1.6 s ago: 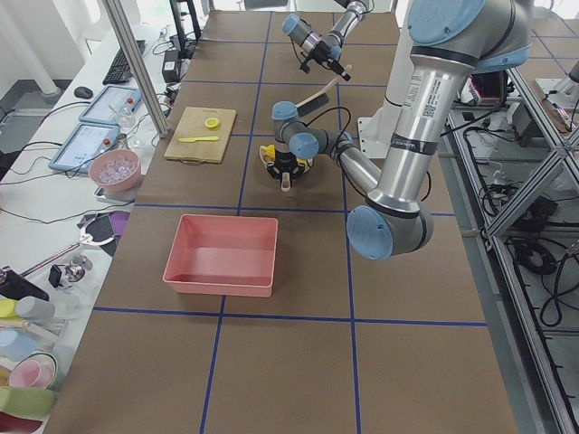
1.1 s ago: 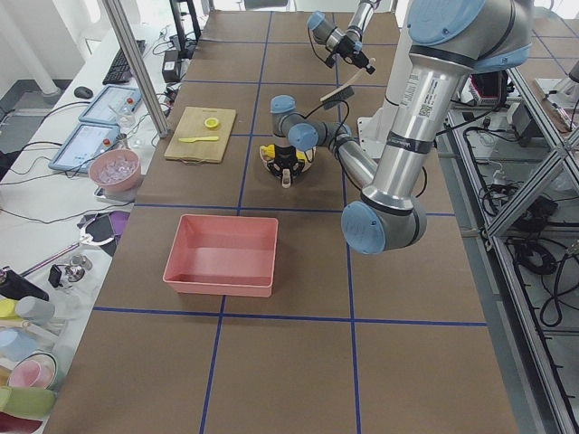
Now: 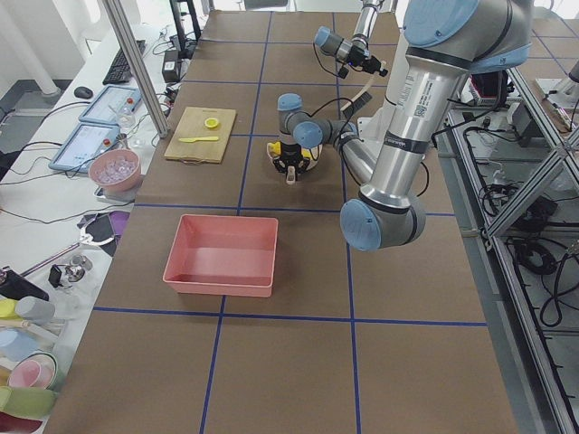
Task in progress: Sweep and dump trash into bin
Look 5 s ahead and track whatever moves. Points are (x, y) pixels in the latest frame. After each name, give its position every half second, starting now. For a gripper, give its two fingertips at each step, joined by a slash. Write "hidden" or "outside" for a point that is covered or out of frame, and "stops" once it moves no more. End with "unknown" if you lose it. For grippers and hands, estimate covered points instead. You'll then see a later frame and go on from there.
beige hand brush with black bristles: (362, 95) (361, 99) (361, 103) (360, 106) (359, 108) (357, 110) (354, 111) (350, 113) (345, 116) (337, 116) (327, 113)
robot's right gripper: (388, 76)/(387, 77) (388, 78)/(386, 80) (387, 85)/(385, 86) (386, 86)/(385, 87) (385, 89)/(383, 90) (382, 91)/(381, 93) (380, 96)/(379, 97) (376, 98)/(375, 99) (370, 101)/(369, 102) (366, 104)/(365, 105) (360, 105)/(360, 106)

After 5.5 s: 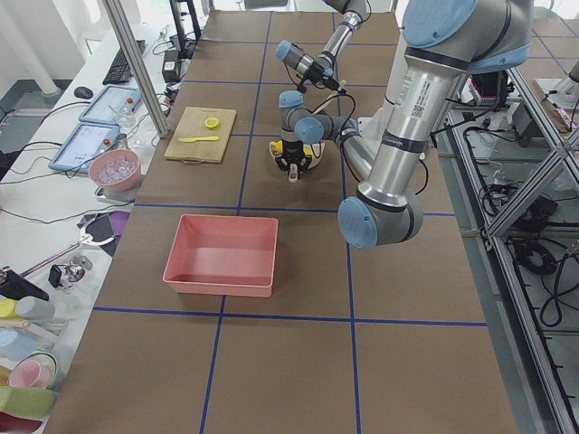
beige hand brush with black bristles: (318, 110) (318, 104) (319, 98) (319, 92) (326, 103) (328, 114) (319, 119) (310, 119) (304, 120) (299, 120) (295, 122)
robot's right gripper: (348, 97)/(348, 98) (332, 84)/(332, 85) (329, 83)/(330, 84) (342, 93)/(343, 93) (355, 108)/(355, 109) (353, 119)/(353, 120) (346, 123)/(345, 124) (338, 127)/(338, 128) (333, 131)/(333, 132) (331, 135)/(331, 136) (329, 140)/(329, 140)

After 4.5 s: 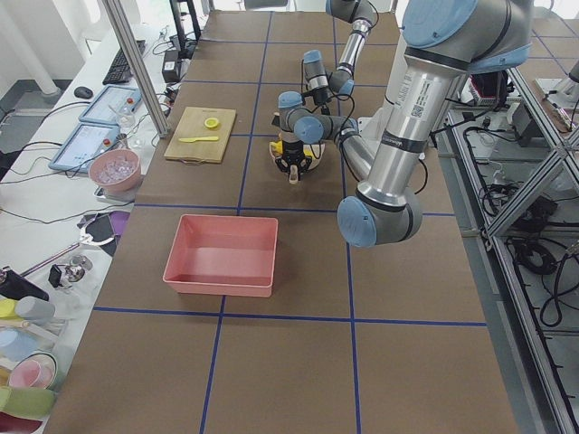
beige hand brush with black bristles: (299, 120) (295, 122) (291, 123) (285, 122) (279, 121) (275, 118) (270, 115) (267, 114) (272, 122) (276, 130) (282, 133)
robot's right gripper: (331, 135)/(331, 136) (329, 140)/(329, 140) (325, 146)/(325, 146) (325, 147)/(325, 147) (314, 130)/(314, 130) (304, 113)/(304, 114) (299, 107)/(298, 108) (295, 110)/(292, 112) (297, 116)/(295, 117) (305, 118)/(303, 119) (312, 120)/(310, 122)

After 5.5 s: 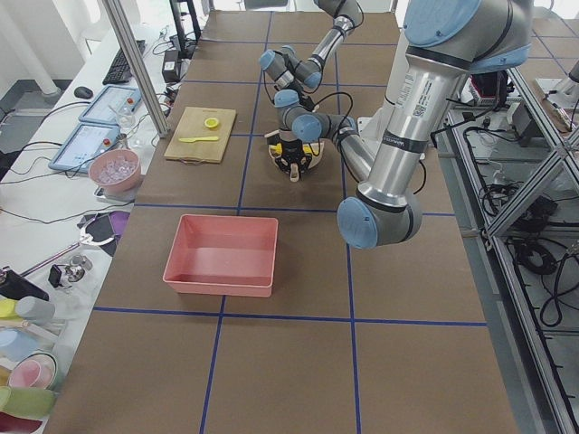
beige hand brush with black bristles: (289, 134) (294, 131) (300, 129) (300, 123) (294, 115) (289, 107) (279, 95) (266, 79) (259, 64) (262, 52) (272, 42)
beige dustpan: (295, 156) (292, 154) (290, 151) (287, 147) (285, 142) (283, 137) (281, 130) (277, 121) (270, 106) (255, 102) (236, 111)
yellow corn cob: (292, 149) (290, 147) (287, 145) (285, 141) (283, 136) (281, 131) (278, 124) (275, 115) (268, 100) (252, 96) (230, 105)
tan ginger root: hidden hidden hidden hidden hidden hidden hidden (274, 123) (270, 113) (256, 110) (236, 120)
robot's left gripper: (292, 177)/(300, 177) (290, 175)/(297, 175) (287, 172)/(295, 172) (283, 169)/(291, 169) (281, 165)/(289, 165) (280, 160)/(288, 160) (278, 154)/(286, 155) (277, 146)/(285, 145) (276, 133)/(284, 132) (263, 125)/(271, 124) (246, 128)/(254, 126)
robot's right gripper: (321, 119)/(319, 120) (328, 123)/(327, 123) (335, 126)/(334, 125) (337, 126)/(336, 125) (335, 124)/(335, 123) (324, 110)/(324, 109) (311, 89)/(312, 89) (294, 65)/(294, 66) (288, 56)/(288, 56) (291, 52)/(291, 51) (299, 37)/(298, 35)

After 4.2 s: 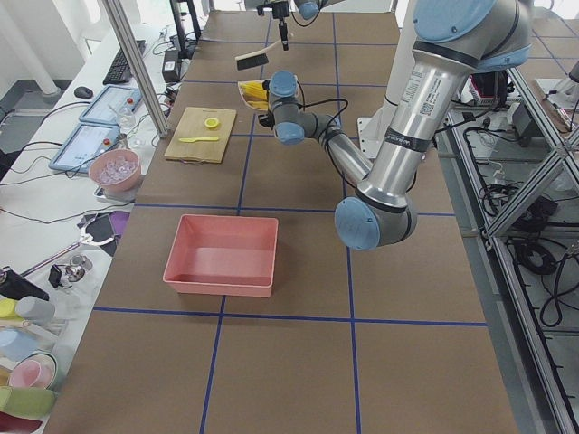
beige hand brush with black bristles: (257, 57) (267, 47) (277, 37) (283, 31) (279, 34) (278, 38) (280, 43) (283, 48) stops
beige dustpan: (265, 98) (246, 107) (226, 115) (215, 131) (227, 165) (238, 194) (245, 215) (253, 236) (258, 253) (260, 264) (263, 266)
yellow corn cob: (263, 91) (241, 100) (219, 109) (206, 125) (219, 162) (230, 194) (238, 215) (245, 236) (251, 253) (254, 263) (256, 261)
tan ginger root: (266, 105) (246, 115) (226, 125) (215, 142) (229, 179) (241, 210) (248, 230) (256, 250) (263, 267) (267, 275) (268, 274)
orange-brown potato: hidden hidden hidden (234, 115) (248, 147) (259, 175) (264, 195) (270, 215) (273, 231) (273, 238) (276, 240)
robot's left gripper: (272, 128)/(280, 128) (254, 124)/(262, 122) (239, 137)/(248, 135) (230, 161)/(239, 158) (243, 197)/(252, 192) (267, 231)/(275, 225) (279, 254)/(288, 248) (289, 272)/(297, 265) (295, 286)/(302, 278) (300, 289)/(307, 281) (303, 283)/(309, 274)
robot's right gripper: (287, 54)/(287, 54) (296, 46)/(295, 45) (304, 32)/(303, 29) (311, 29)/(311, 27) (306, 33)/(306, 31) (300, 44)/(301, 42) (302, 52)/(302, 50) (303, 54)/(303, 51) (304, 54)/(305, 47) (302, 51)/(304, 44) (289, 38)/(289, 30)

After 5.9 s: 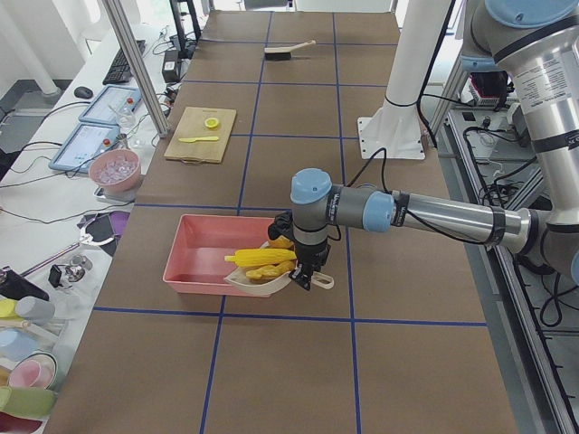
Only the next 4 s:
beige dustpan: (269, 269) (266, 270) (264, 270) (261, 270) (258, 270) (256, 273) (257, 280) (255, 281) (233, 271)
yellow corn cob: (261, 258) (258, 259) (254, 260) (236, 256) (218, 253) (208, 252) (212, 256) stops
tan ginger root: (270, 270) (266, 271) (262, 272) (253, 272) (244, 272) (235, 274) (226, 277) (220, 279) (220, 279)
orange-brown potato: (281, 241) (279, 242) (276, 243) (272, 242) (269, 240) (267, 240) hidden (232, 264) (232, 265)
robot's left gripper: (306, 288)/(313, 280) (307, 291)/(314, 283) (300, 287)/(308, 279) (292, 272)/(299, 264) (288, 267)/(296, 259) (290, 273)/(298, 265) (290, 280)/(299, 273) (288, 280)/(298, 273) (270, 277)/(280, 271)

